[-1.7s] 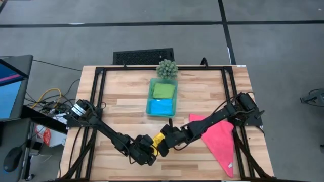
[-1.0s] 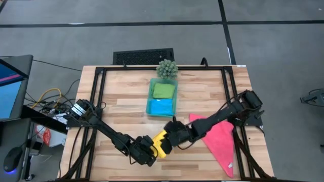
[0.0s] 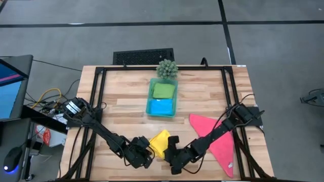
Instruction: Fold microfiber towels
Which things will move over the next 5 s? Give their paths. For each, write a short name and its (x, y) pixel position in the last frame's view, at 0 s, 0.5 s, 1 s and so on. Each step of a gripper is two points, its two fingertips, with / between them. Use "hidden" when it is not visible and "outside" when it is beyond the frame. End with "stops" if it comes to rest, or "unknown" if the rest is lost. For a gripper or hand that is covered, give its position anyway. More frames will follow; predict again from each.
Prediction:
yellow microfiber towel: (160, 144) (160, 143) (160, 143) (160, 143) (160, 143) (160, 143) (160, 143) (159, 143) (158, 140) (157, 131) (157, 113)
robot's left gripper: (151, 153)/(151, 153) (152, 152)/(152, 152) (153, 153)/(153, 153) (152, 155)/(152, 155) (154, 156)/(154, 156) (161, 146)/(161, 146) (155, 147)/(155, 147) (154, 149)/(154, 149) (155, 145)/(155, 145) (148, 133)/(148, 133) (146, 127)/(146, 127)
robot's right gripper: (165, 159)/(164, 151) (164, 154)/(164, 148) (159, 152)/(159, 151) (158, 153)/(158, 152) (157, 152)/(157, 146) (166, 144)/(169, 138) (164, 137)/(169, 131) (167, 140)/(171, 135) (168, 139)/(168, 139) (162, 121)/(162, 121) (165, 87)/(165, 87)

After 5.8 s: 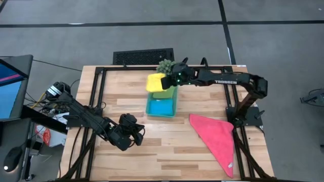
yellow microfiber towel: (156, 82) (148, 84) (154, 88) (160, 91) (162, 92) stops
pink microfiber towel: (218, 139) (218, 139) (218, 139) (218, 139) (218, 139) (218, 139) (218, 139) (218, 139) (215, 139) (207, 139) (201, 139)
robot's left gripper: (144, 126)/(144, 126) (144, 126)/(144, 126) (144, 126)/(144, 126) (144, 126)/(144, 126) (144, 126)/(144, 126) (144, 127)/(144, 127) (143, 126)/(144, 127) (150, 124)/(153, 128) (158, 130)/(160, 134) (164, 137)/(167, 141) (166, 132)/(168, 136)
robot's right gripper: (163, 81)/(163, 81) (154, 83)/(154, 82) (169, 91)/(169, 91) (170, 87)/(173, 86) (162, 97)/(165, 94) (165, 92)/(167, 90) (184, 88)/(186, 86) (204, 116)/(207, 112) (196, 119)/(198, 114) (179, 128)/(180, 127) (178, 132)/(178, 132)

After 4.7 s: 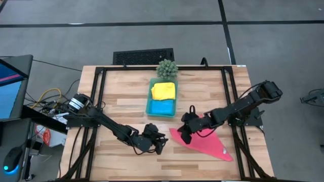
pink microfiber towel: (202, 139) (201, 140) (200, 140) (199, 141) (198, 141) (197, 141) (196, 142) (195, 142) (195, 142) (194, 141) (191, 138)
robot's left gripper: (165, 136)/(168, 140) (167, 132)/(169, 136) (167, 132)/(169, 137) (170, 135)/(172, 140) (171, 136)/(172, 141) (172, 136)/(172, 136) (168, 145)/(168, 145) (166, 147)/(166, 147) stops
robot's right gripper: (178, 130)/(178, 130) (177, 133)/(177, 133) (177, 137)/(177, 136) (177, 138)/(177, 137) (177, 138)/(177, 137) (176, 138)/(177, 138) (187, 128)/(188, 125) (190, 114)/(191, 109) (190, 119)/(191, 114) (190, 120)/(191, 115) (188, 117)/(188, 116)

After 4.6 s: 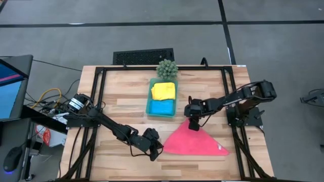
pink microfiber towel: (193, 141) (190, 138) (182, 135) (173, 133) (169, 112) (169, 127) (169, 145) stops
robot's left gripper: (163, 147)/(163, 147) (163, 148)/(163, 148) (158, 140)/(158, 140) (147, 132)/(147, 132) (141, 107)/(141, 107) (141, 133)/(141, 133) (144, 160)/(144, 160) (145, 146)/(145, 146) (146, 139)/(146, 139) (146, 137)/(146, 137) (147, 135)/(148, 138)
robot's right gripper: (190, 120)/(190, 116) (187, 116)/(187, 116) (196, 128)/(196, 128) (199, 124)/(199, 124) (198, 99)/(198, 99) (199, 133)/(199, 133) (198, 160)/(198, 160) (193, 142)/(193, 142) (192, 136)/(192, 136) (192, 134)/(192, 134) (192, 135)/(193, 133)

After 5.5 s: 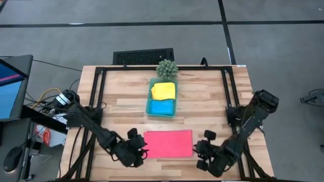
robot's left gripper: (148, 144)/(149, 149) (150, 144)/(150, 147) (150, 151)/(150, 153) (149, 156)/(147, 163) (147, 156)/(145, 163) (147, 156)/(146, 163) (146, 158)/(145, 161) (149, 159)/(149, 159) (152, 161)/(150, 168) (153, 159)/(152, 167) (153, 161)/(153, 161)
robot's right gripper: (192, 148)/(193, 144) (191, 154)/(192, 151) (191, 156)/(192, 153) (191, 159)/(191, 154) (191, 159)/(192, 152) (192, 160)/(192, 153) (193, 160)/(194, 158) (196, 156)/(196, 155) stops

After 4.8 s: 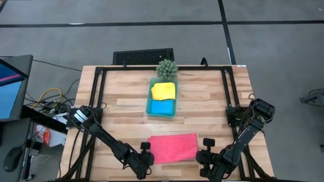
pink microfiber towel: (173, 148) (172, 147) (173, 144) (173, 142) (173, 141) (173, 140) stops
robot's left gripper: (153, 159)/(153, 163) (150, 159)/(150, 159) (152, 152)/(152, 152) (154, 144)/(154, 144) (153, 140)/(153, 140) (152, 139)/(152, 139) (152, 135)/(153, 138) (158, 134)/(159, 139) (157, 136)/(158, 137) (153, 133)/(153, 134) (151, 136)/(152, 136)
robot's right gripper: (196, 155)/(196, 154) (197, 156)/(197, 156) (197, 152)/(197, 152) (195, 144)/(195, 144) (195, 140)/(195, 139) (194, 138)/(195, 137) (193, 138)/(194, 134) (190, 136)/(192, 132) (186, 136)/(187, 136) (186, 135)/(187, 134) (188, 134)/(188, 134)

